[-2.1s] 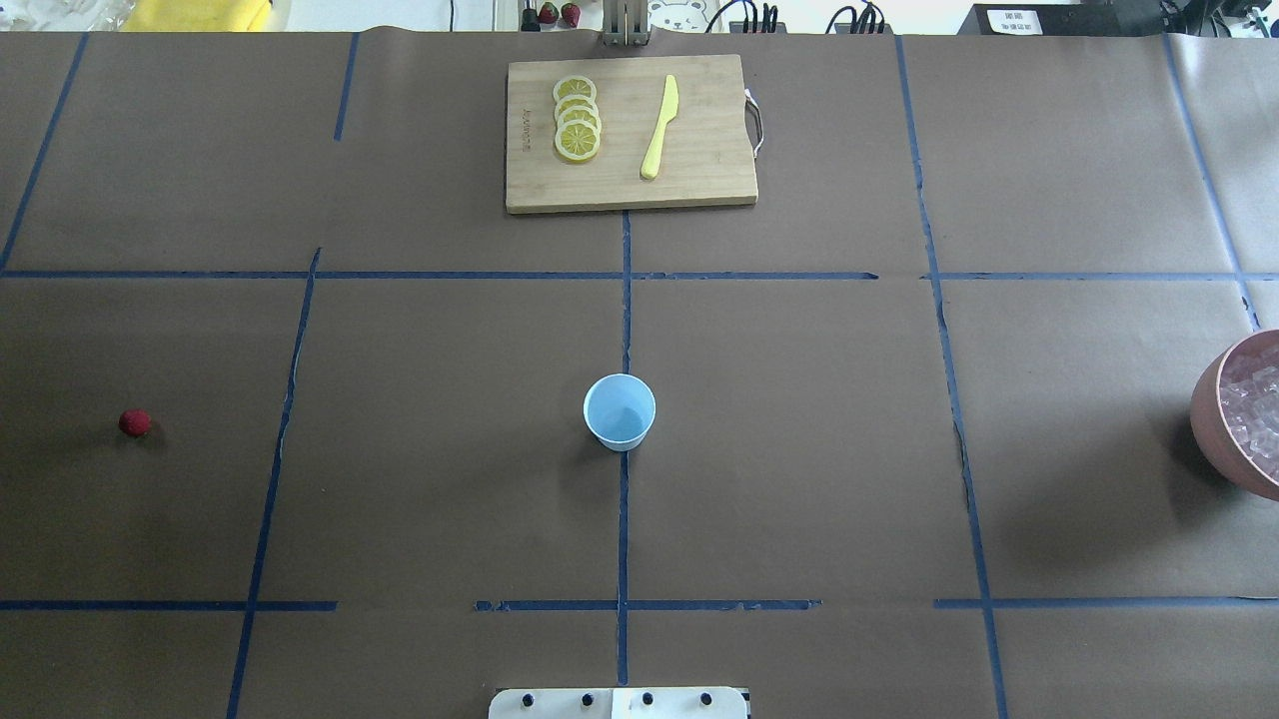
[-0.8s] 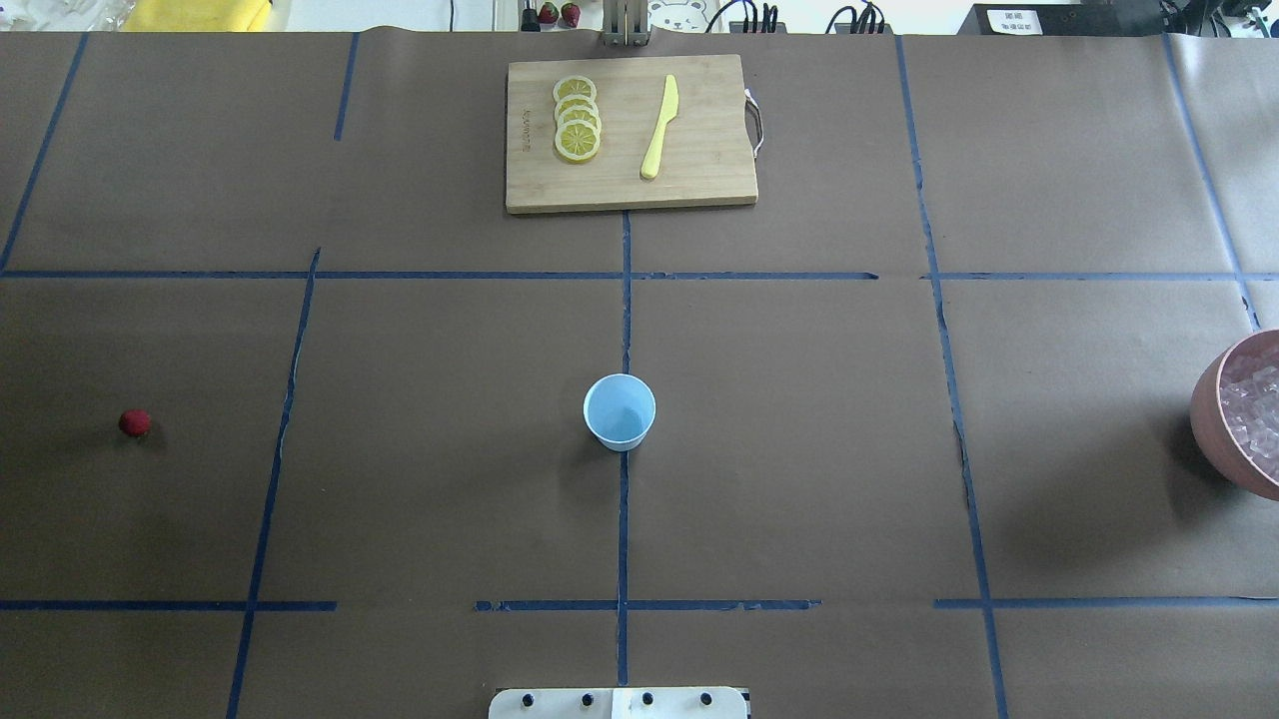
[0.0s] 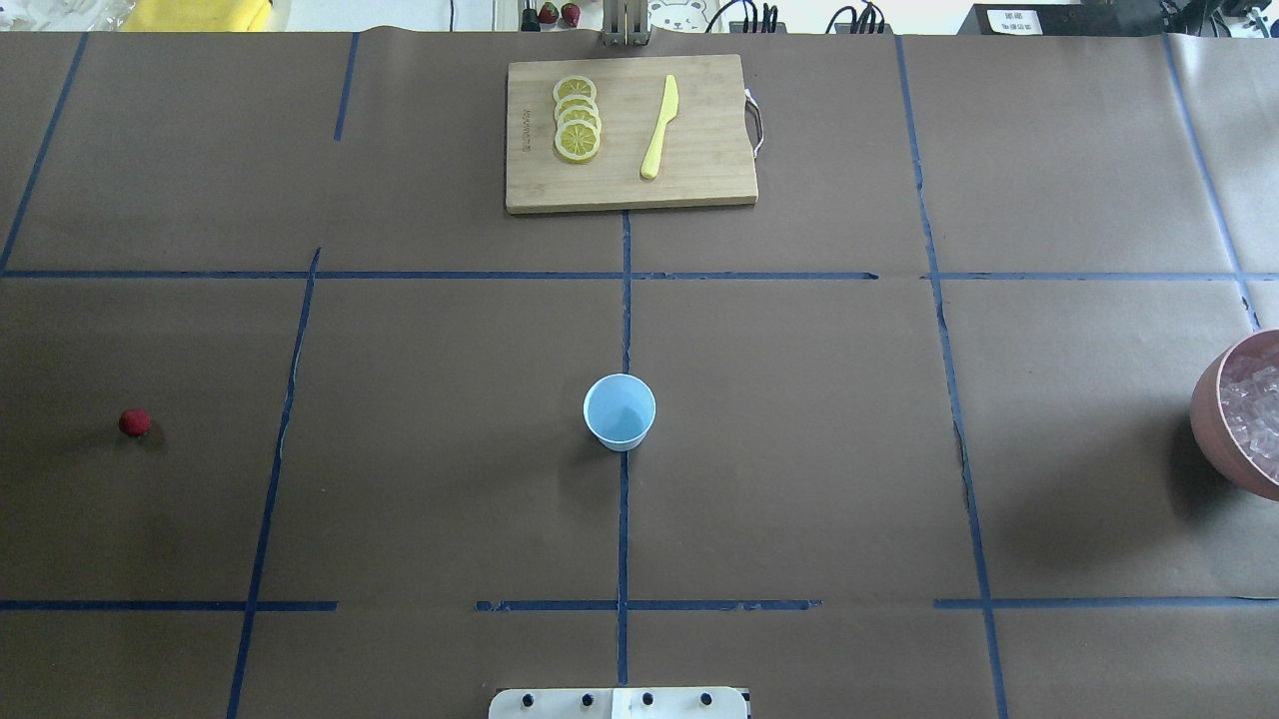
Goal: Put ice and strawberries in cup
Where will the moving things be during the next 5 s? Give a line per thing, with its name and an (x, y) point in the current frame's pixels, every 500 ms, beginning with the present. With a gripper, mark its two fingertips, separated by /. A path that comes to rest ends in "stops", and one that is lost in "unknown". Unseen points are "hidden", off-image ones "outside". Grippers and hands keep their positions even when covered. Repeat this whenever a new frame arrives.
clear ice cube: hidden hidden hidden hidden hidden hidden hidden hidden hidden (1254, 384) (1105, 370)
right gripper: outside (1269, 409)/(1277, 419) (1270, 421)/(1277, 430) (1270, 426)/(1277, 435) (1269, 427)/(1277, 437) (1269, 427)/(1277, 437) outside outside outside (1242, 376)/(1266, 390) (1090, 362)/(1114, 379)

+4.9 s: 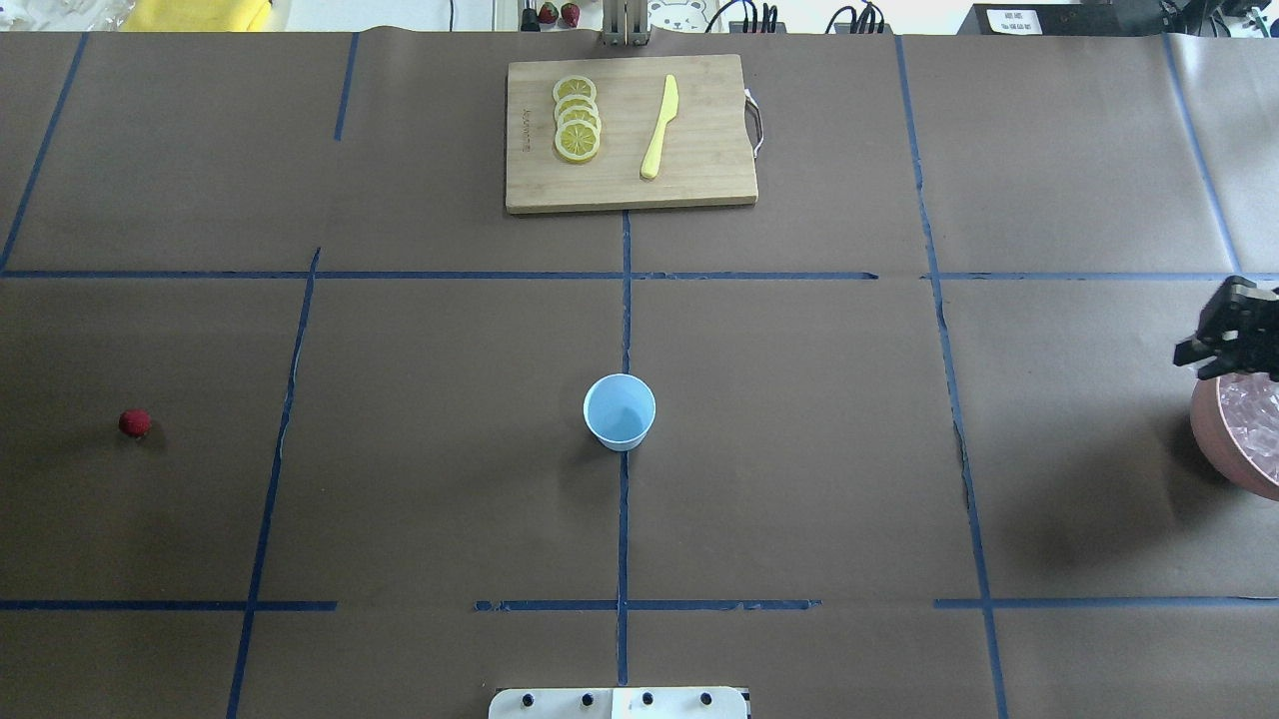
clear ice cube: (1191, 365) (803, 385) (640, 401) (619, 391) (618, 415) stops
right gripper: (1177, 357)/(1201, 373) (786, 379)/(810, 400) (625, 393)/(646, 413) (604, 378)/(628, 406) (595, 382)/(639, 426) (739, 372)/(792, 410) (920, 358)/(980, 389) (1088, 351)/(1155, 371) (1189, 365)/(1251, 376) (1228, 379)/(1277, 392) (1243, 391)/(1277, 404)

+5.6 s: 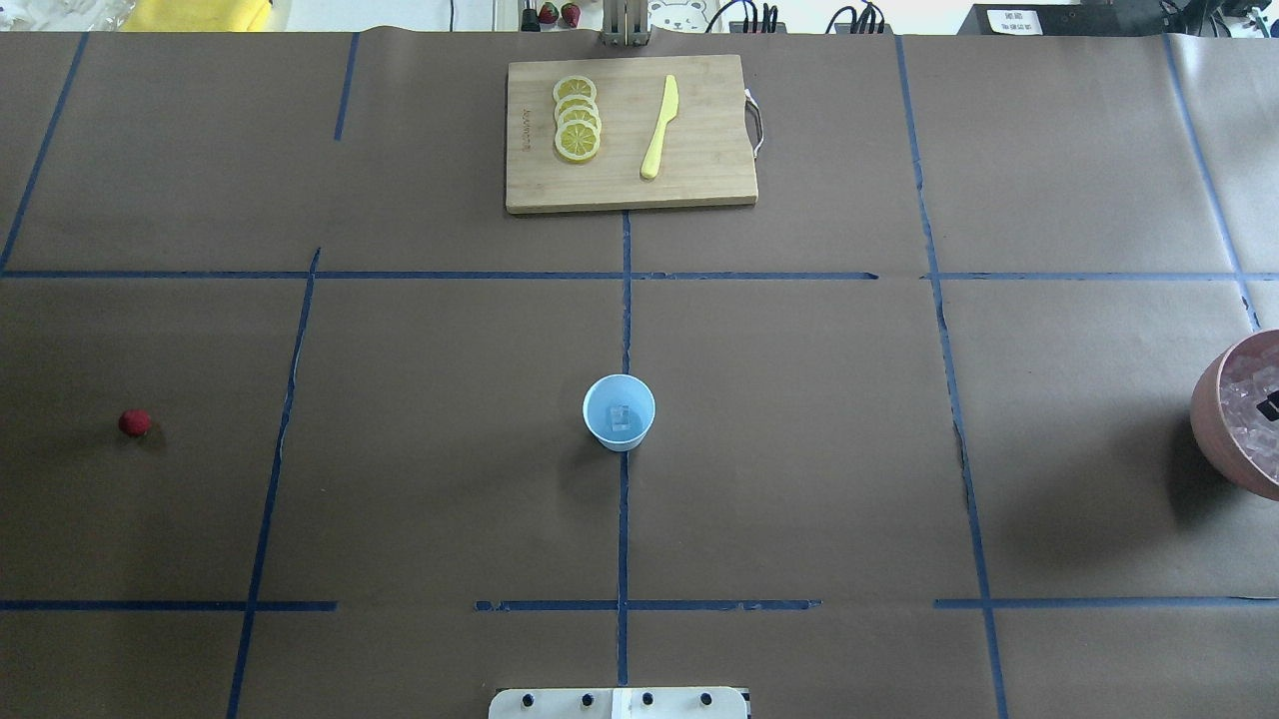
clear ice cube: hidden hidden hidden hidden hidden hidden (1073, 346) (813, 396) (677, 433) (638, 434) (623, 419)
right gripper: (1261, 405)/(1277, 419) (1261, 404)/(1277, 418) (1261, 402)/(1277, 416) (1266, 394)/(1277, 406) outside outside (1061, 340)/(1087, 348) (799, 390)/(825, 402) (663, 428)/(686, 441) (625, 428)/(647, 443) (610, 413)/(634, 428)

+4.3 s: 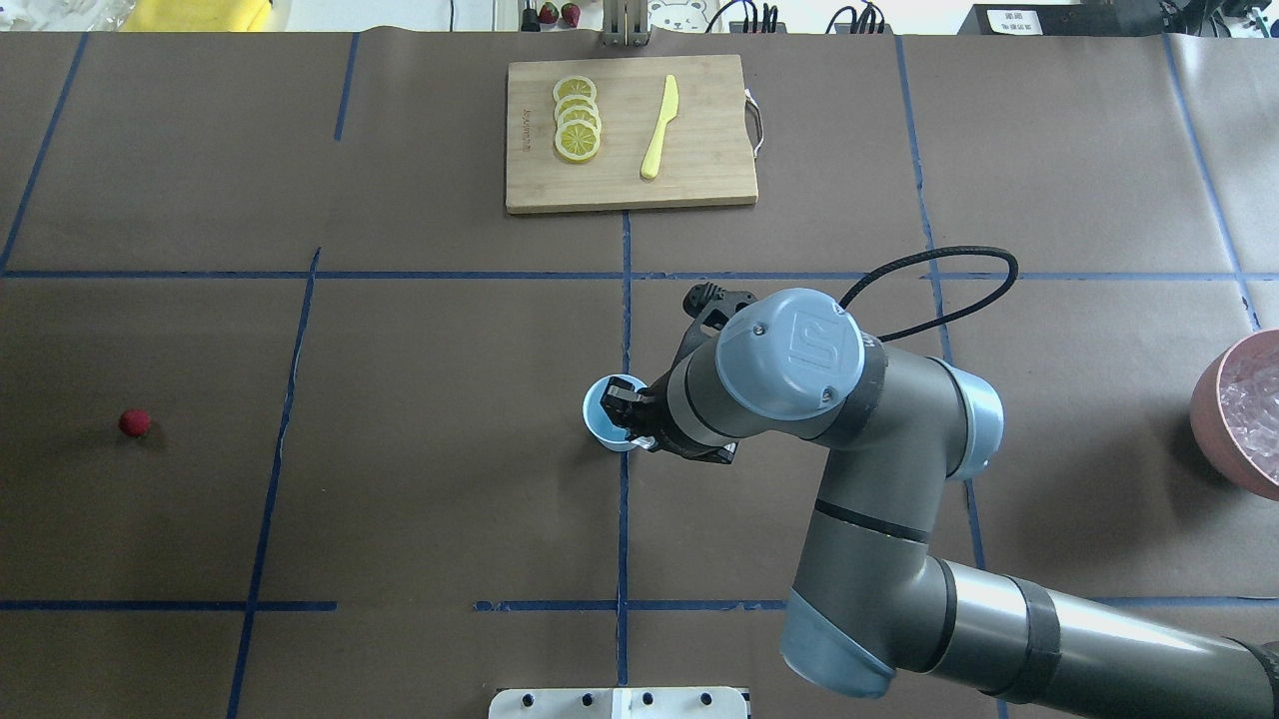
clear ice cube: (643, 439) (628, 424) stops
right gripper: (630, 433)/(652, 447) (615, 418)/(638, 433) (614, 395)/(649, 416) (639, 357)/(708, 393) (809, 361)/(894, 386) (1079, 375)/(1159, 377) (1209, 387)/(1277, 387) outside outside outside outside

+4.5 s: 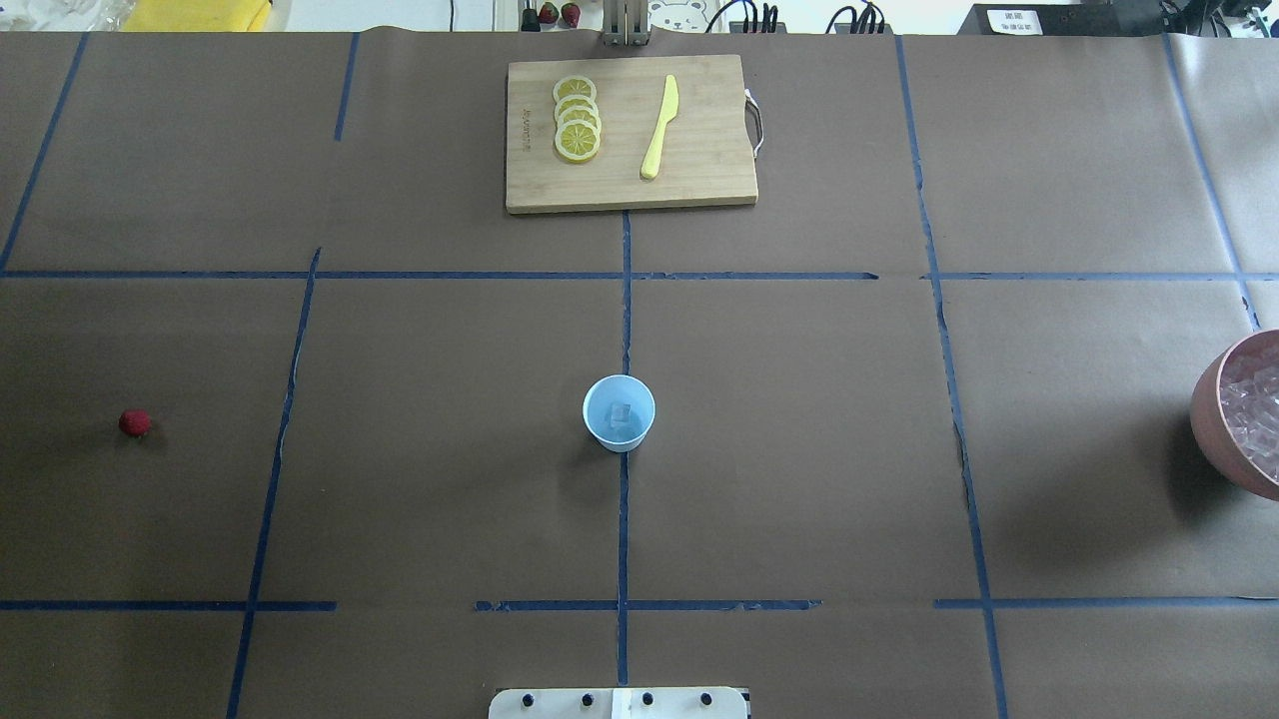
right gripper: outside outside outside outside outside (1119, 304)/(1145, 324) (982, 331)/(1007, 351) (783, 371)/(806, 391) (618, 403)/(640, 423) (615, 396)/(637, 416) (606, 380)/(651, 426)

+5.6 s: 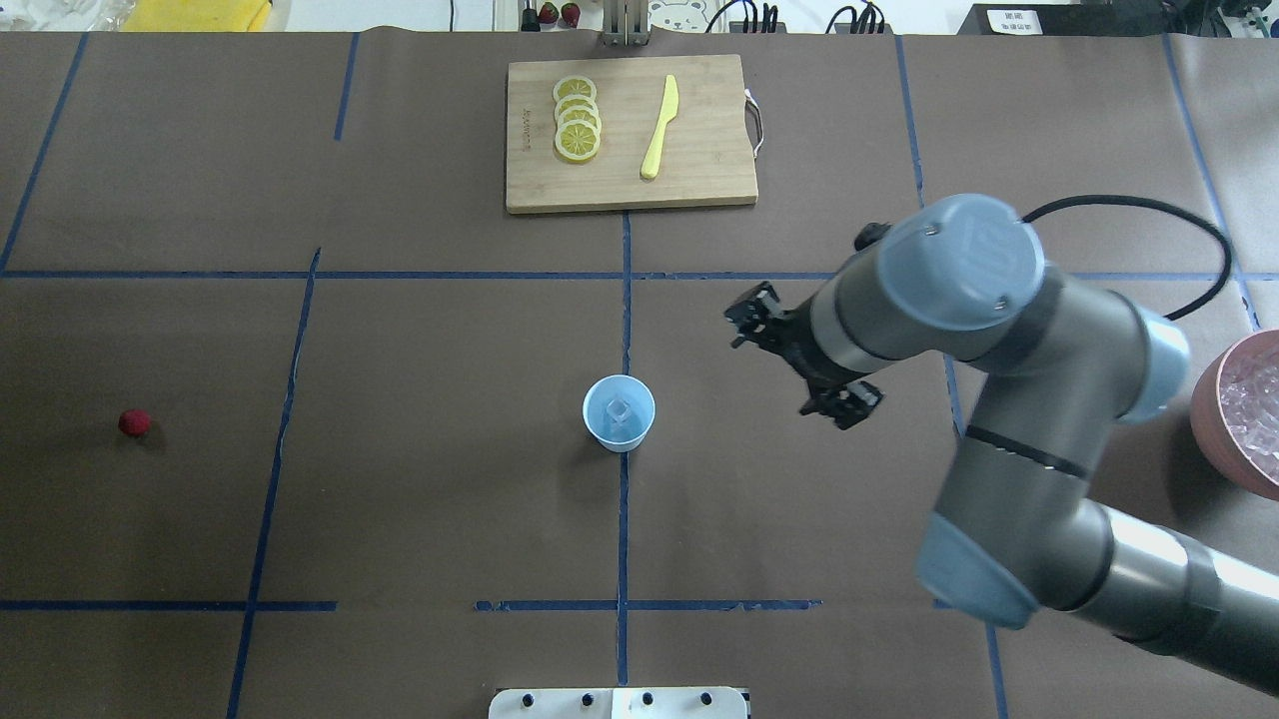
red strawberry: (134, 421) (134, 421) (134, 421) (134, 421) (134, 421) (134, 421) (158, 416) (305, 409) (498, 418) (597, 400) (615, 388)
left gripper: outside outside (52, 412)/(58, 400) (101, 417)/(107, 404) (150, 422)/(156, 409) (156, 425)/(164, 411) (170, 420)/(178, 406) (312, 413)/(322, 399) (501, 421)/(513, 406) (599, 406)/(612, 390) (616, 394)/(630, 380)
right gripper: (735, 342)/(805, 409) (1010, 351)/(1094, 386) (1217, 336)/(1277, 342) outside outside outside outside outside outside outside outside

